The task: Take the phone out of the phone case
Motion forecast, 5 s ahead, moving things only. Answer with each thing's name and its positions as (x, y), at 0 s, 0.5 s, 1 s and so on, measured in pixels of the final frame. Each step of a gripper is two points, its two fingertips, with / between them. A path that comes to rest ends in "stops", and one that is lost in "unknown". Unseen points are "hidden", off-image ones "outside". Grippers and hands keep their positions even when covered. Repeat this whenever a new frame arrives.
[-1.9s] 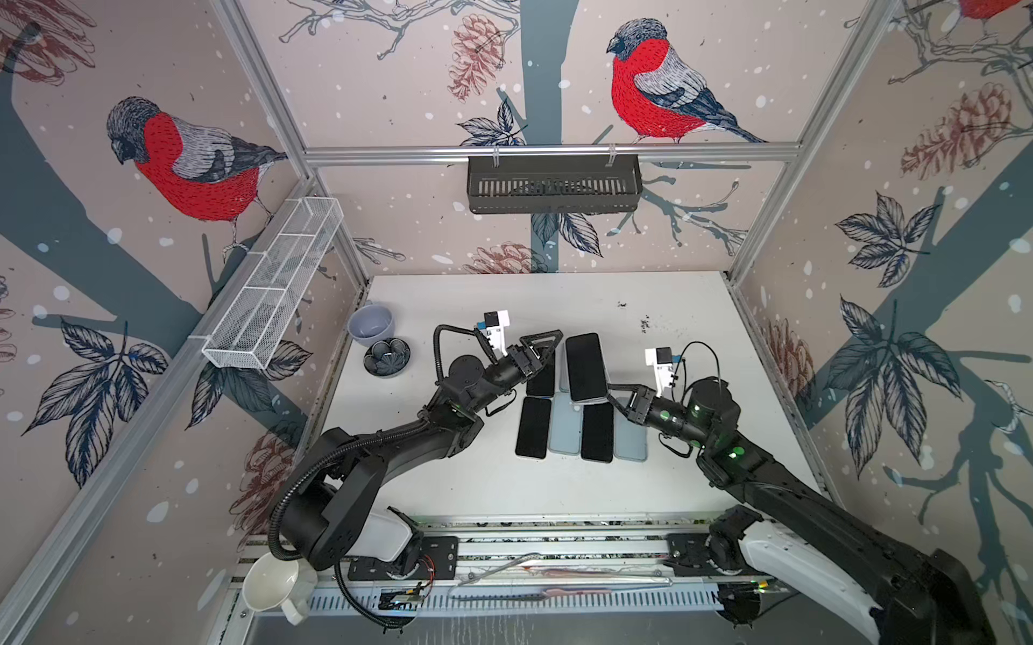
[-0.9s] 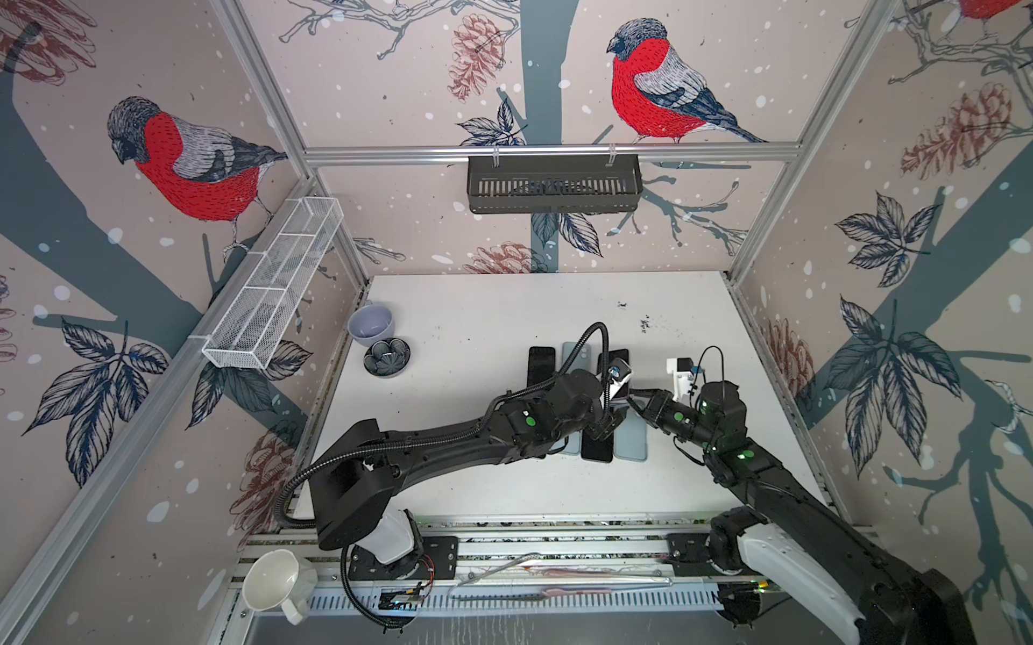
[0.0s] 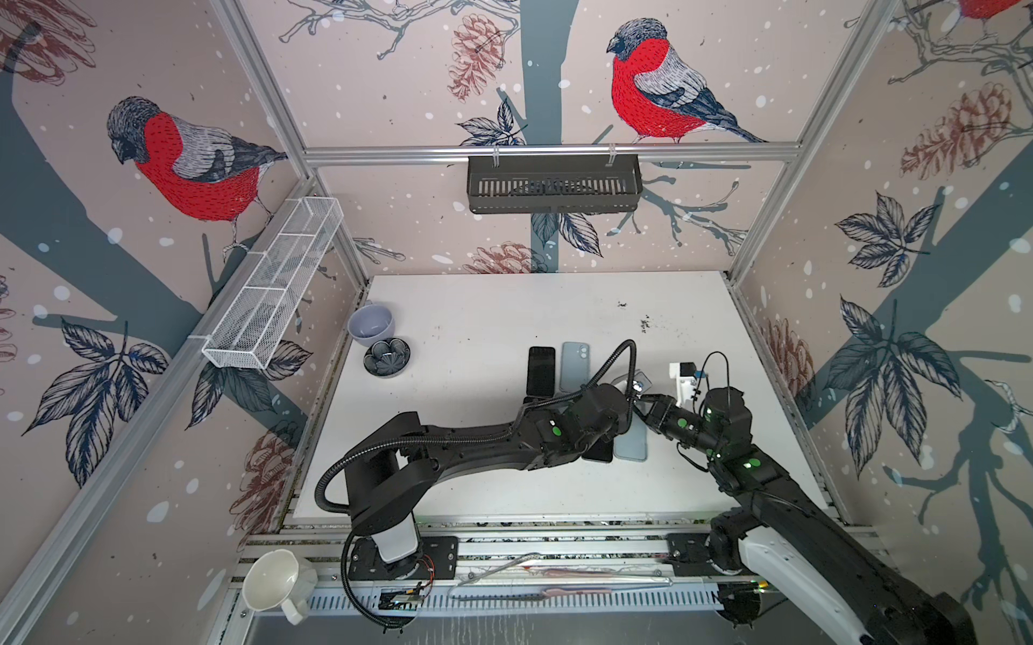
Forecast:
light blue phone case: (621, 384) (623, 383) (625, 382) (622, 377) (629, 375) (644, 374) (662, 374) (663, 378) (659, 382) stops
robot's left gripper: (619, 391)/(624, 397) (621, 390)/(624, 394) (616, 384)/(619, 387) (616, 380)/(620, 384) (612, 377)/(615, 380) (615, 365)/(617, 369) (618, 367)/(620, 371) (621, 375)/(622, 379) (612, 380)/(612, 383) (611, 377)/(611, 392) (609, 369)/(610, 393)
robot's right gripper: (625, 397)/(626, 398) (626, 396)/(627, 397) (629, 397)/(630, 398) (631, 399)/(632, 400) (638, 400)/(639, 401) (654, 401)/(655, 402) (670, 397)/(671, 399) stops

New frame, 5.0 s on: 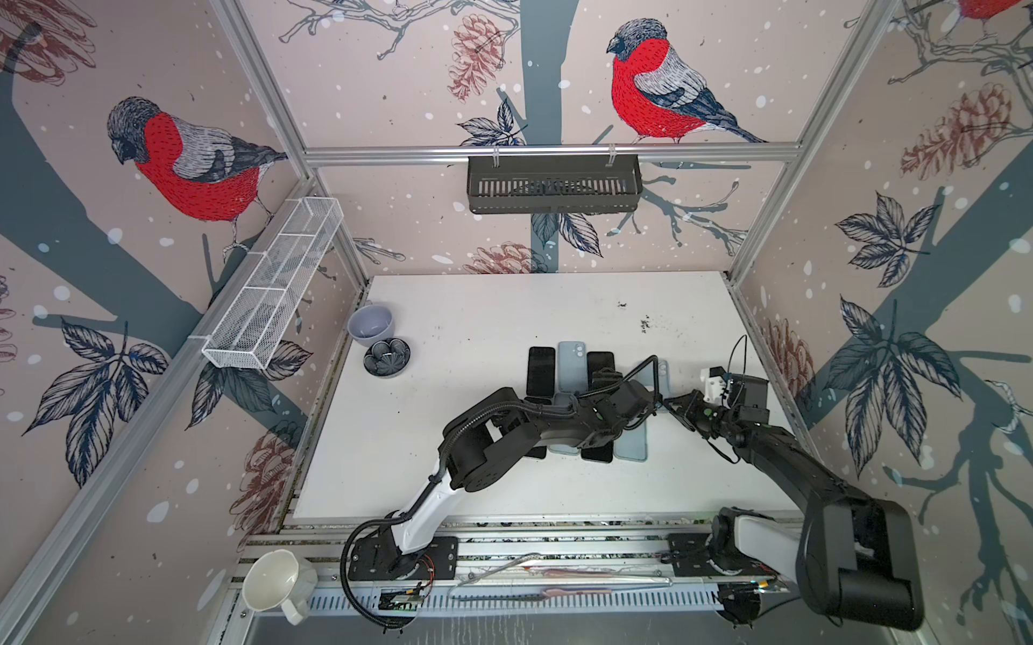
light blue phone case: (654, 384) (654, 382) (652, 381) (646, 378) (640, 375) (634, 372) (629, 371) stops
robot's left gripper: (609, 369)/(610, 393) (612, 362)/(614, 394) (609, 359)/(614, 395) (608, 345)/(621, 383) (591, 341)/(622, 376) (570, 366)/(608, 400) (555, 373)/(594, 405) (551, 377)/(590, 408) (544, 379)/(585, 409) (532, 385)/(574, 412) (512, 390)/(556, 413)
robot's right gripper: (664, 402)/(665, 404) (664, 399)/(666, 401) (663, 400)/(665, 401) (662, 401)/(663, 402) (660, 389)/(662, 391) (646, 389)/(648, 390) (640, 391)/(642, 392) (633, 387)/(639, 390) (634, 387)/(651, 395) (637, 394)/(659, 402) (628, 410)/(650, 418)

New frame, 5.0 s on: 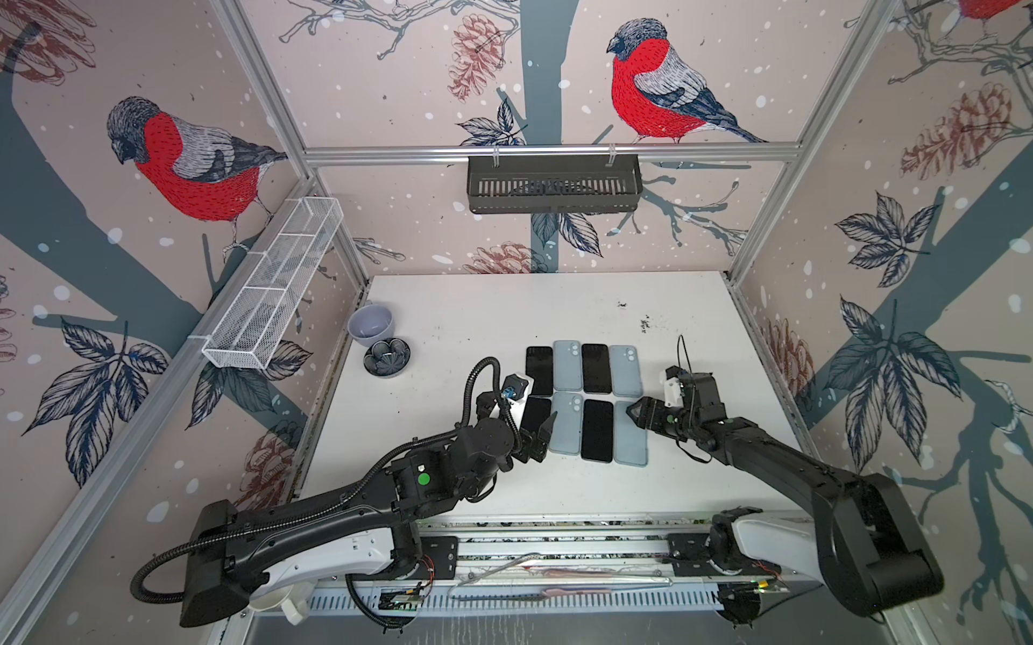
robot's left gripper: (512, 391)/(555, 414) (503, 396)/(546, 417) (486, 401)/(530, 418) (472, 389)/(516, 399) (417, 379)/(461, 371) (395, 387)/(437, 379) (391, 379)/(432, 372) (397, 361)/(437, 358) stops
robot's right gripper: (627, 411)/(649, 419) (622, 409)/(643, 416) (640, 382)/(673, 390) (669, 370)/(704, 380) (690, 375)/(730, 390) (684, 376)/(727, 386) (690, 370)/(735, 380) (694, 355)/(737, 368) stops

